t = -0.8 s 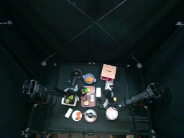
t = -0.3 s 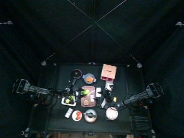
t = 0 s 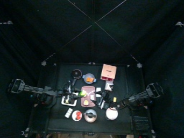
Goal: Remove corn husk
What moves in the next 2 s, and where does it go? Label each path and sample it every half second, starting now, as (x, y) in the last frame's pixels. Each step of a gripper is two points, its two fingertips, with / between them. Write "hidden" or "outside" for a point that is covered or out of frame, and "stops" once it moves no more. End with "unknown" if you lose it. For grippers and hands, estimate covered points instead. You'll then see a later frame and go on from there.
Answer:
right gripper: (94, 92)/(91, 100) (91, 92)/(88, 101) (90, 92)/(88, 97) stops

